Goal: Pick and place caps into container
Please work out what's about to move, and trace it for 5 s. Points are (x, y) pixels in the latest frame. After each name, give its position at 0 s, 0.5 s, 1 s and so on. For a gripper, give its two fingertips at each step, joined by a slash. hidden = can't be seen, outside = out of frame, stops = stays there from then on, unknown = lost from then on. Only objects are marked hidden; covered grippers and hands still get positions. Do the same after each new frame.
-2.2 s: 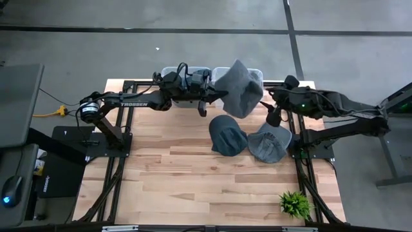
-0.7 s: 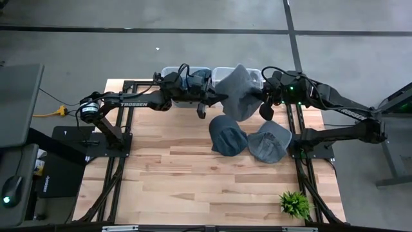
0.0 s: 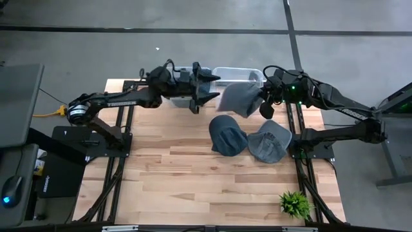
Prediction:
grey cap: (241, 99) (248, 90) (237, 80) (236, 76) (237, 78) (238, 81) stops
robot's left gripper: (220, 79)/(220, 93) (206, 87)/(205, 100) (205, 90)/(204, 102) (205, 95)/(203, 105) (205, 97)/(203, 106) stops
robot's right gripper: (252, 91)/(252, 91) (251, 77)/(251, 77) (244, 68)/(244, 68) (244, 67)/(244, 67) (247, 70)/(247, 70) (247, 77)/(247, 77) (252, 79)/(252, 79) (246, 85)/(246, 85) (245, 85)/(246, 83) (247, 85)/(250, 77) (252, 81)/(255, 73)

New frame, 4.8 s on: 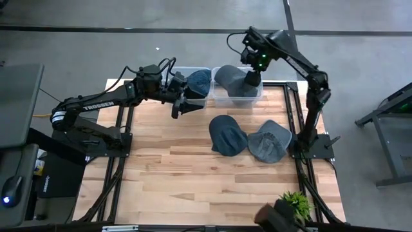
light blue-grey cap: (269, 142) (269, 142) (269, 142) (269, 142) (269, 142) (269, 142) (272, 144) (270, 140) (264, 133) (257, 125) (247, 121)
robot's left gripper: (205, 98)/(203, 107) (203, 103)/(203, 112) (202, 115)/(203, 127) (204, 117)/(205, 128) (205, 118)/(207, 129) (206, 119)/(208, 130) (206, 120)/(207, 130) stops
robot's right gripper: (251, 80)/(255, 72) (254, 92)/(257, 83) (259, 126)/(260, 116) (258, 135)/(257, 126) (254, 135)/(253, 126) (256, 139)/(255, 130) (256, 140)/(256, 136) (257, 139)/(257, 139) (254, 132)/(253, 132) (256, 116)/(256, 115) (244, 108)/(245, 107)

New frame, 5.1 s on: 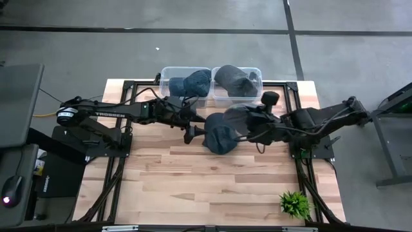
light blue-grey cap: (245, 120) (250, 120) (254, 121) (269, 133) (273, 137) (274, 137) (258, 134) (245, 129) (241, 119) (242, 114) (243, 108)
robot's left gripper: (206, 122)/(208, 132) (206, 121)/(208, 131) (207, 119)/(210, 129) (216, 114)/(216, 123) (219, 107)/(218, 111) (227, 111)/(223, 114) (229, 111)/(225, 115) (229, 111)/(225, 115) (227, 114)/(225, 117) (226, 116)/(226, 116) (228, 114)/(228, 114)
robot's right gripper: (246, 107)/(246, 107) (257, 110)/(257, 109) (266, 113)/(266, 112) (284, 128)/(284, 128) (292, 131)/(292, 131) (290, 127)/(290, 126) (277, 120)/(277, 119) (256, 115)/(256, 114) (252, 101)/(252, 101) (249, 95)/(249, 94) (252, 88)/(251, 81)

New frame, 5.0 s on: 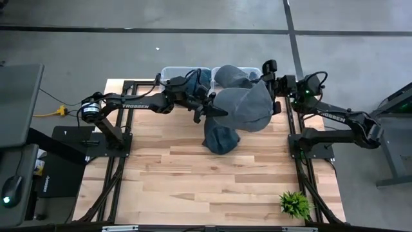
light blue-grey cap: (243, 108) (244, 108) (244, 108) (242, 103) (240, 98) (239, 97) (237, 97) stops
robot's left gripper: (228, 114)/(228, 114) (229, 112)/(229, 112) (228, 112)/(228, 113) (227, 106)/(227, 106) stops
robot's right gripper: (252, 88)/(251, 81) (262, 83)/(264, 69) (261, 80)/(264, 69) (266, 82)/(271, 71) (272, 98)/(275, 86) (265, 106)/(266, 93) (252, 108)/(254, 95) (246, 106)/(249, 92) (244, 105)/(248, 93) (249, 97)/(250, 96) (250, 100)/(250, 100)

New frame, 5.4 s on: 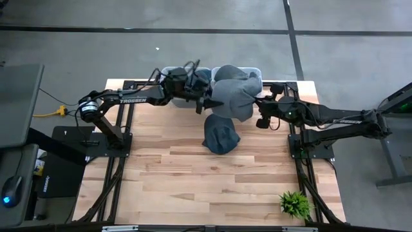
light blue-grey cap: (236, 97) (237, 92) (257, 101) (244, 86) (237, 79) (234, 76) (235, 79) (235, 81) stops
robot's left gripper: (224, 98)/(224, 104) (217, 85)/(216, 90) (206, 76)/(204, 81) (206, 84)/(206, 91) (206, 85)/(207, 93) (207, 85)/(208, 93) (207, 87)/(208, 95) stops
robot's right gripper: (251, 99)/(251, 99) (255, 93)/(255, 93) (254, 88)/(254, 88) (254, 74)/(254, 74) (243, 63)/(243, 63) (237, 60)/(237, 60) (243, 70)/(243, 70) (249, 76)/(249, 76) (246, 85)/(246, 85) (247, 89)/(247, 89) (249, 84)/(252, 80)

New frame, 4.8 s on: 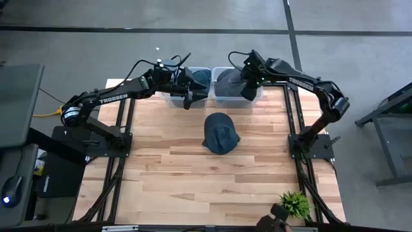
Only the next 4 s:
robot's left gripper: (206, 89)/(207, 96) (205, 90)/(207, 98) (195, 107)/(196, 115) (194, 127)/(194, 135) (200, 128)/(201, 136) (203, 131)/(205, 138) (205, 130)/(207, 137) stops
robot's right gripper: (247, 86)/(249, 84) (250, 85)/(254, 77) (247, 108)/(248, 100) (231, 131)/(234, 125) (223, 144)/(225, 136) (235, 152)/(233, 144) (239, 149)/(237, 142) (237, 145)/(235, 139) (233, 144)/(231, 138)

